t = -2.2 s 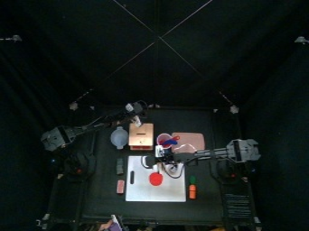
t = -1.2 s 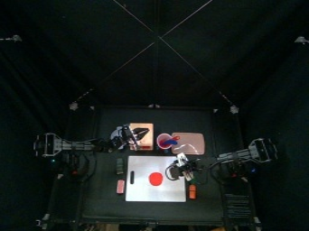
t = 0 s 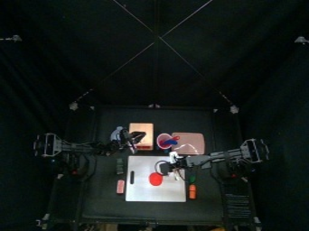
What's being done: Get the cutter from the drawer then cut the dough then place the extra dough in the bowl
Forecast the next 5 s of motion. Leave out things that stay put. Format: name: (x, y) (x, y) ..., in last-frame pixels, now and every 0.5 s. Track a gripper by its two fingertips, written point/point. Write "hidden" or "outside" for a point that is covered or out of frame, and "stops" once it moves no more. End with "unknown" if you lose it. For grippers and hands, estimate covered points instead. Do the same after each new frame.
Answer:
left gripper: (146, 133)/(146, 134) (144, 134)/(144, 135) (142, 135)/(142, 136) (141, 136)/(141, 137) (140, 136)/(140, 137) (140, 136)/(140, 137) (140, 137)/(140, 139) (140, 138)/(141, 140) (144, 149)/(145, 153) (151, 166)/(151, 170) (152, 171)/(151, 178)
right gripper: (168, 167)/(169, 171) (164, 170)/(165, 174) (160, 173)/(161, 177) (156, 177)/(156, 180) (156, 176)/(156, 180) (155, 176)/(156, 180) (156, 173)/(157, 178) (157, 170)/(158, 176) (158, 169)/(160, 176) (160, 172)/(161, 178) (159, 173)/(161, 179)

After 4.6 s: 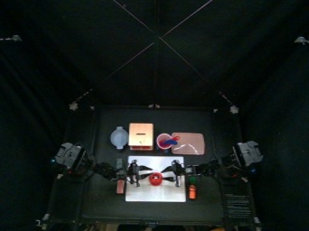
left gripper: (153, 169)/(152, 173) (152, 171)/(151, 180) (153, 173)/(152, 181) (153, 174)/(152, 181) (154, 175)/(153, 180) (154, 175)/(153, 179) stops

